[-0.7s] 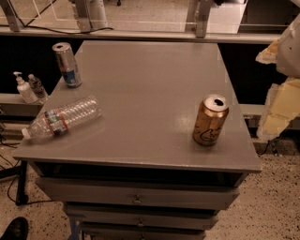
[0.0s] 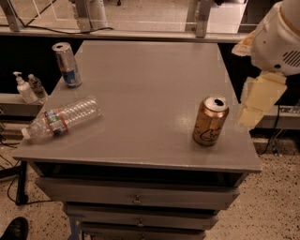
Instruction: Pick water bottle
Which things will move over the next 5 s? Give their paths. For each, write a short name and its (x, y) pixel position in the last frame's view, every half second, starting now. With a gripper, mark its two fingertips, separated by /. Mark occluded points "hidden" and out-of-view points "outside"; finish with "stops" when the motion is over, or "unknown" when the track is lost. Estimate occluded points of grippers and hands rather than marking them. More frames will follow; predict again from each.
robot gripper: (240, 128)/(233, 52) (191, 128)/(179, 50) (169, 128)/(154, 52) (160, 128)/(144, 55) (136, 130)/(116, 63) (113, 128)/(88, 65) (101, 130)/(72, 70) (93, 133)/(62, 78) (90, 135)/(59, 83) (89, 135)/(60, 89) (84, 129)/(65, 98)

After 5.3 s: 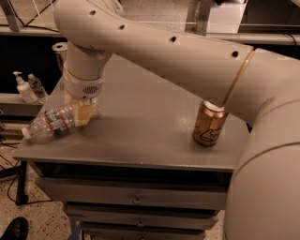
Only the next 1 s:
clear plastic water bottle: (64, 118) (67, 115) (71, 105)
robot gripper: (80, 125)/(68, 104) (83, 122)/(72, 101) (87, 114)/(78, 93)

